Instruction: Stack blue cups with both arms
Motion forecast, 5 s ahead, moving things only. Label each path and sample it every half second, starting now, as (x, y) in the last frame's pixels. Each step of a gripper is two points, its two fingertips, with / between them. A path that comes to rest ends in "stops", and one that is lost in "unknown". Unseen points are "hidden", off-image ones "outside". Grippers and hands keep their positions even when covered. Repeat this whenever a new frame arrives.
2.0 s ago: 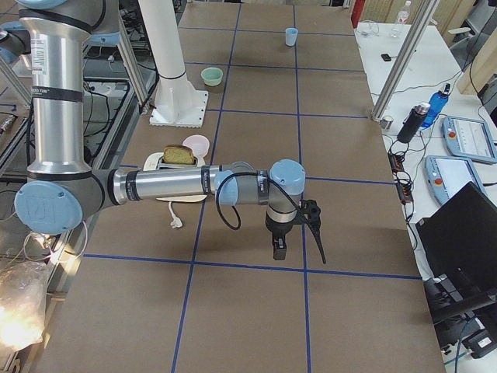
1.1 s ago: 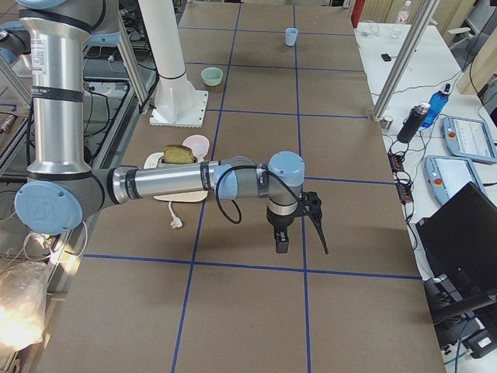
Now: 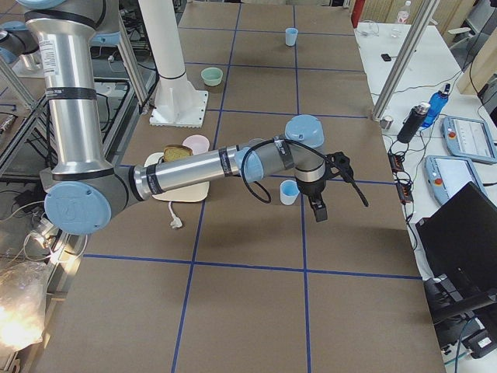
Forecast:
light blue cup: (291, 37) (291, 37) (291, 37) (291, 36) (294, 34) (296, 31) (290, 49) (277, 81) (269, 100) (267, 103) (266, 106)
robot's left gripper: outside (299, 1)/(296, 7) (296, 17)/(294, 23) (294, 25)/(292, 30) (293, 30)/(292, 32) (295, 28)/(295, 28) (298, 33)/(298, 33) (278, 78)/(278, 79) (268, 95)/(268, 96) (267, 98)/(267, 98) (268, 99)/(268, 100)
robot's right gripper: (310, 196)/(320, 220) (309, 196)/(318, 219) (307, 198)/(315, 222) (305, 201)/(312, 224) (303, 203)/(310, 226) (302, 203)/(309, 227) stops

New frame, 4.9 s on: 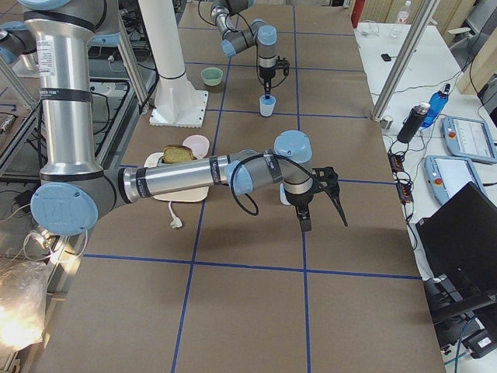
robot's left gripper: (268, 99)/(268, 100) (269, 98)/(269, 100) (282, 73)/(281, 82) (303, 27)/(300, 37) outside outside outside stops
robot's right gripper: (300, 204)/(306, 229) (300, 205)/(306, 229) (301, 205)/(306, 229) (299, 193)/(304, 217) (290, 172)/(294, 194) (283, 175)/(288, 194) (288, 180)/(294, 198) (293, 185)/(298, 202) (294, 192)/(297, 200) (293, 194)/(294, 197) (292, 188)/(293, 193)

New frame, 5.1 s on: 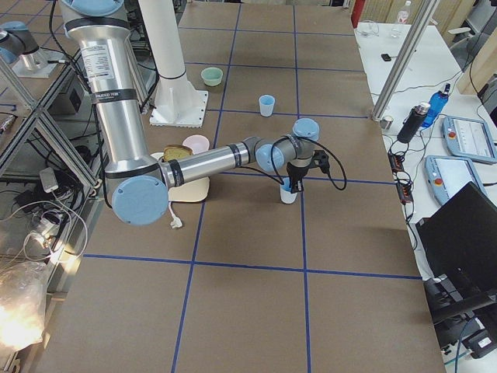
light blue cup: (289, 191) (289, 192) (288, 192) (290, 181) (285, 146) (277, 103) (272, 88) (269, 93) (266, 97) (267, 101) (267, 103)
robot's right gripper: (291, 188)/(293, 193) (290, 192)/(292, 197) (290, 195)/(291, 198) (292, 188)/(293, 189) (297, 146)/(297, 147) (280, 95)/(280, 96) (269, 89)/(268, 89) (264, 94)/(264, 95) (263, 97)/(263, 97) (277, 91)/(274, 101) (313, 117)/(313, 133)

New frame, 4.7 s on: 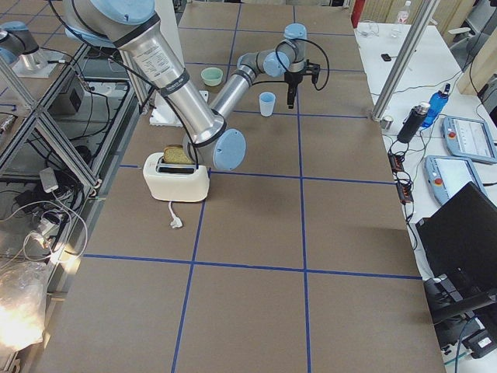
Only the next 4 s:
robot's right gripper: (293, 95)/(290, 109) (320, 143)/(324, 161) (296, 216)/(302, 240) (266, 247)/(266, 274) stops

